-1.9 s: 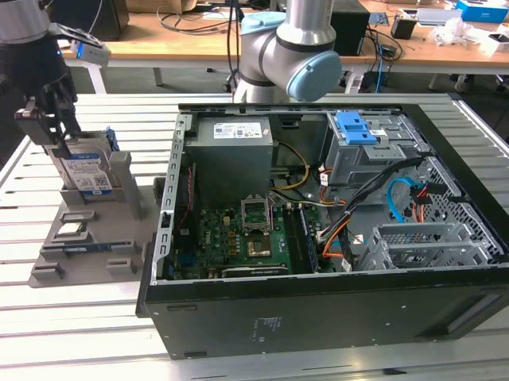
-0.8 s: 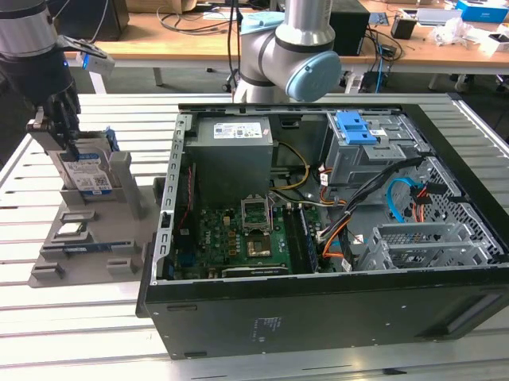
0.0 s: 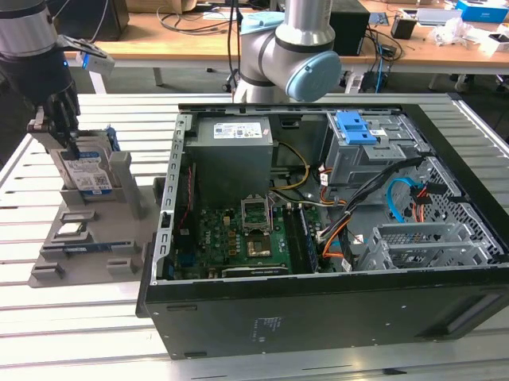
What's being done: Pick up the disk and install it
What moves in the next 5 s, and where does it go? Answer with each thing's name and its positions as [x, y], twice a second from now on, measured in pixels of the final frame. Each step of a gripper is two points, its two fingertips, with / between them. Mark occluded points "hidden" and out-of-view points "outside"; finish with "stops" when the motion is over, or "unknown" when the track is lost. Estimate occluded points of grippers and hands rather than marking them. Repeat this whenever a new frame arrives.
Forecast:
hard disk in blue caddy: [87, 164] [87, 164] [87, 164] [87, 165] [87, 165] [87, 164] [87, 164] [86, 161] [84, 156] [82, 150] [80, 145]
gripper: [78, 157]/[74, 171] [78, 157]/[74, 170] [77, 157]/[74, 170] [77, 158]/[73, 172] [77, 158]/[73, 172] [77, 159]/[74, 171] [77, 159]/[74, 171] [77, 159]/[74, 171] [75, 155]/[71, 167] [71, 148]/[67, 159] [67, 139]/[63, 151]

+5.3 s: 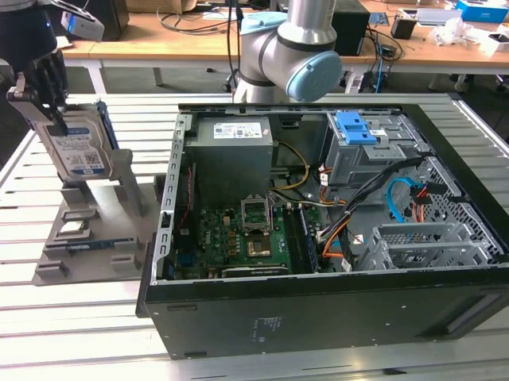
hard disk in blue caddy: [79, 141] [76, 136] [74, 131] [71, 125] [69, 120] [67, 114] [64, 107] [61, 98] [58, 87] [55, 78] [51, 70]
gripper: [65, 136]/[61, 148] [63, 132]/[59, 143] [60, 126]/[56, 137] [57, 120]/[53, 132] [54, 114]/[50, 125] [50, 106]/[46, 117] [47, 99]/[42, 110] [44, 90]/[38, 101] [39, 79]/[33, 90] [35, 71]/[29, 82] [30, 62]/[24, 72]

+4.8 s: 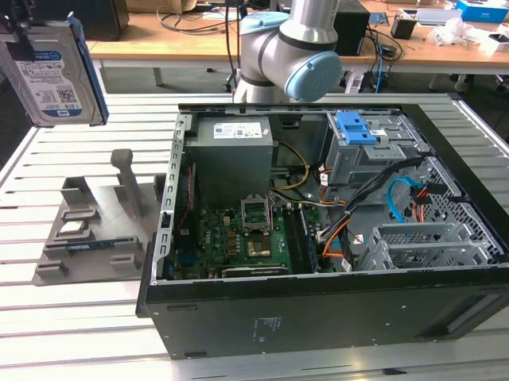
hard disk in blue caddy: [52, 73] [50, 65] [47, 57] [45, 50] [43, 45] [42, 40] [40, 35] [39, 30] [38, 26] [37, 22] [36, 19]
gripper: [32, 65]/[26, 75] [27, 55]/[21, 66] [23, 46]/[16, 57] [18, 38]/[11, 48] [13, 28]/[6, 38] [7, 15]/outside [1, 2]/outside outside outside outside outside

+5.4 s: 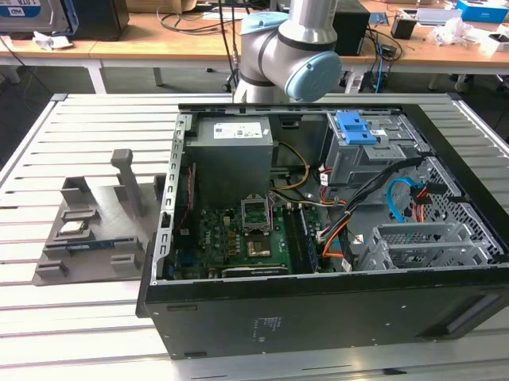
hard disk in blue caddy: [35, 17] [49, 17] [64, 17] [78, 17] [98, 17] [120, 17] [141, 17] [162, 17] [181, 17] [197, 17] [218, 17]

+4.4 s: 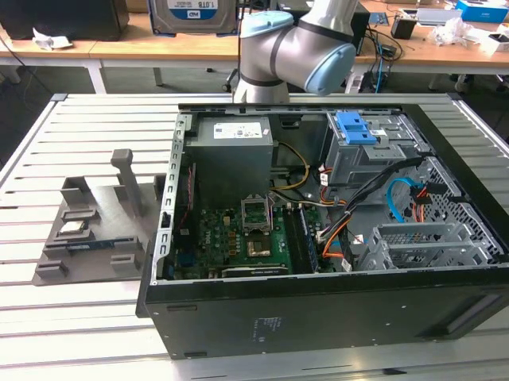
hard disk in blue caddy: [193, 17] [214, 17] [232, 17] [257, 17] [282, 17] [303, 17] [323, 17] [344, 17] [351, 17] [359, 17] [367, 17]

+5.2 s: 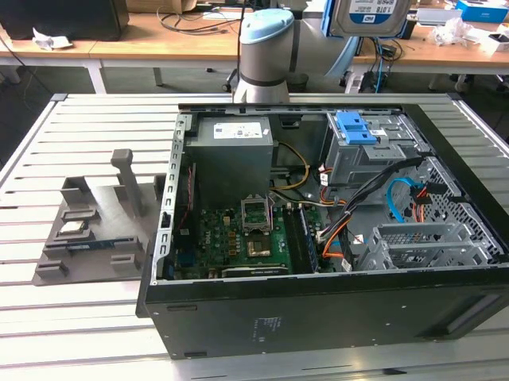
hard disk in blue caddy: [367, 18] [371, 20] [374, 21] [377, 22] [380, 23] [382, 24] [385, 25] [389, 26] [391, 28] [394, 29] [397, 30]

